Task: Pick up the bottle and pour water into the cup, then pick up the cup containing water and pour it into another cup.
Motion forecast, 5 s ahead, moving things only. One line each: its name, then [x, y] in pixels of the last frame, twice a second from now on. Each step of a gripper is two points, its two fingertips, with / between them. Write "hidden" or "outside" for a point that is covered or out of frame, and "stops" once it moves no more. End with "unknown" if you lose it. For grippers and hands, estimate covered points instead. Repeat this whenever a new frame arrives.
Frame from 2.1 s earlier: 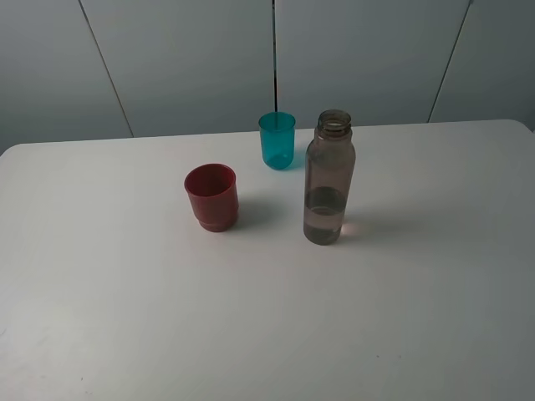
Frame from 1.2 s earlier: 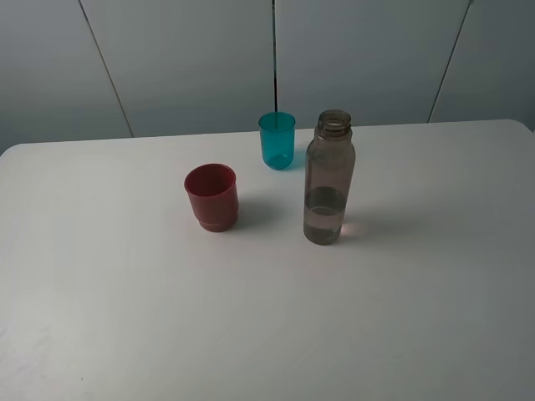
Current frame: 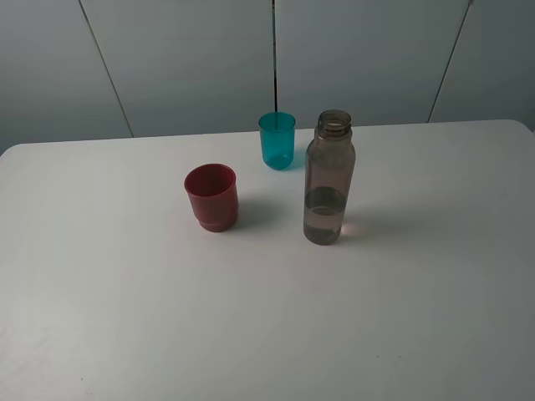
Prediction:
black robot gripper: outside outside outside outside [470, 41]/[529, 14] [416, 111]/[477, 85] [361, 182]/[424, 156] [332, 206]/[390, 180] [311, 199]/[366, 176] [292, 175]/[345, 154] [285, 173]/[338, 152]

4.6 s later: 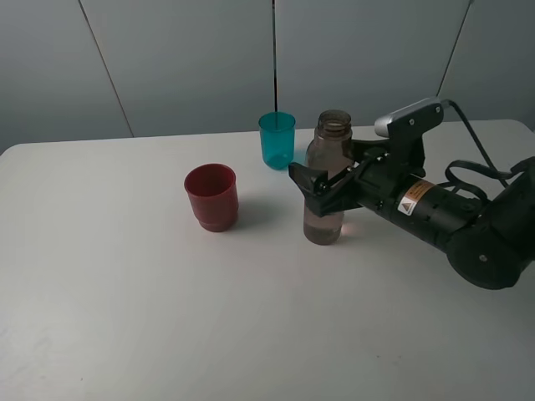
smoky transparent bottle: [329, 178] [329, 178] [329, 178] [329, 178] [329, 178] [329, 178] [330, 177] [331, 176] [332, 160] [331, 123] [338, 100]
black robot gripper: [289, 168]/[343, 148] [284, 174]/[336, 153] [282, 177]/[333, 157] [281, 179]/[332, 158] [284, 177]/[336, 157] [289, 176]/[338, 158] [293, 176]/[337, 159] [297, 176]/[335, 161] [298, 161]/[336, 147] [299, 131]/[334, 113] [309, 112]/[340, 93]

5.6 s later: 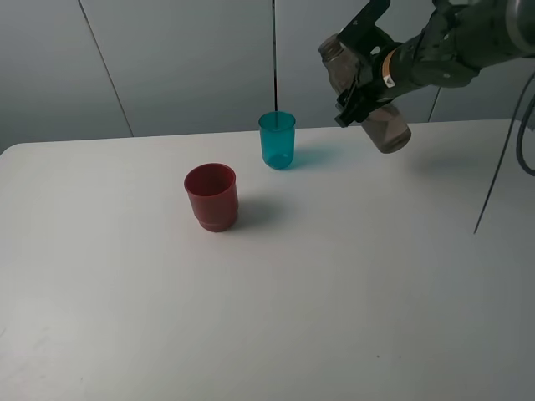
smoky transparent bottle: [364, 94] [352, 96] [344, 98] [347, 97] [355, 92] [348, 80] [345, 78] [348, 75] [347, 74] stops
black robot gripper: [338, 104]/[365, 87] [329, 111]/[347, 85] [324, 118]/[334, 84] [328, 121]/[335, 83] [335, 118]/[341, 79] [330, 108]/[333, 69] [329, 108]/[329, 67] [333, 106]/[331, 65] [333, 105]/[330, 64] [330, 106]/[324, 65] [333, 105]/[324, 66]

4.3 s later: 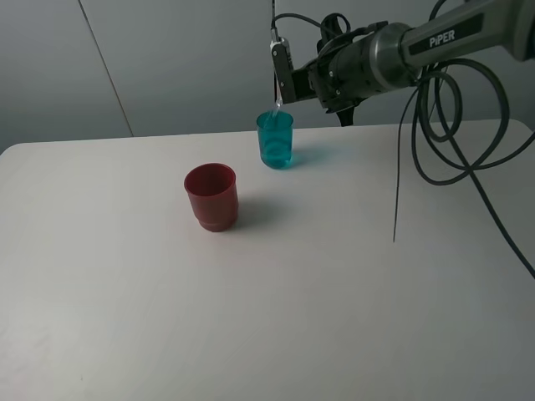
smoky transparent bottle: [342, 75] [343, 74] [344, 72] [341, 70] [339, 68] [333, 65] [338, 73] [386, 90] [410, 108] [407, 122] [407, 122]
black robot gripper: [329, 106]/[324, 65] [332, 106]/[324, 66] [335, 105]/[324, 66] [333, 104]/[319, 66] [332, 103]/[316, 66] [320, 99]/[312, 59] [316, 95]/[330, 63] [357, 95]/[388, 81] [381, 106]/[417, 100] [378, 120]/[415, 111] [384, 85]/[435, 68]

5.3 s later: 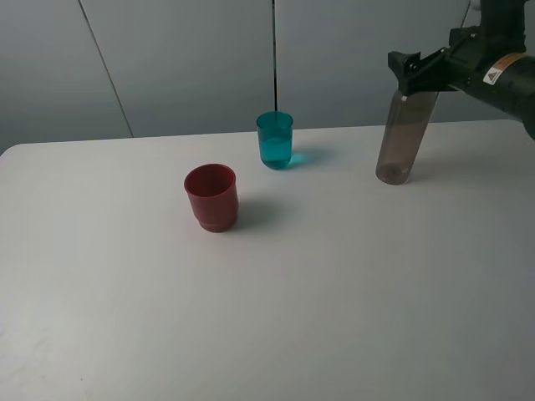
black robot gripper: [389, 58]/[451, 36] [318, 28]/[382, 5] [266, 108]/[318, 82] [258, 138]/[304, 113] [256, 150]/[299, 128] [255, 146]/[297, 127] [253, 141]/[295, 124] [249, 142]/[292, 125] [250, 144]/[291, 127] [253, 142]/[286, 130] [253, 142]/[286, 130]

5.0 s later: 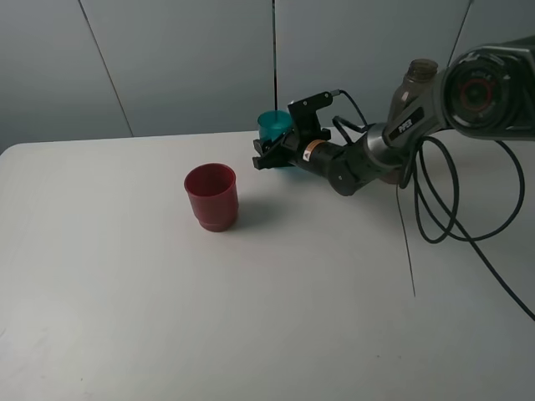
teal transparent cup: [277, 139] [278, 122] [268, 113] [249, 140] [251, 148] [250, 144] [248, 141] [246, 139] [244, 134] stops
black robot gripper: [253, 142]/[286, 130] [253, 131]/[288, 116] [243, 132]/[277, 110] [232, 163]/[260, 133] [240, 170]/[262, 137] [243, 167]/[260, 129] [245, 165]/[256, 123] [246, 163]/[251, 118] [248, 160]/[246, 113] [252, 160]/[240, 112] [253, 159]/[238, 111]

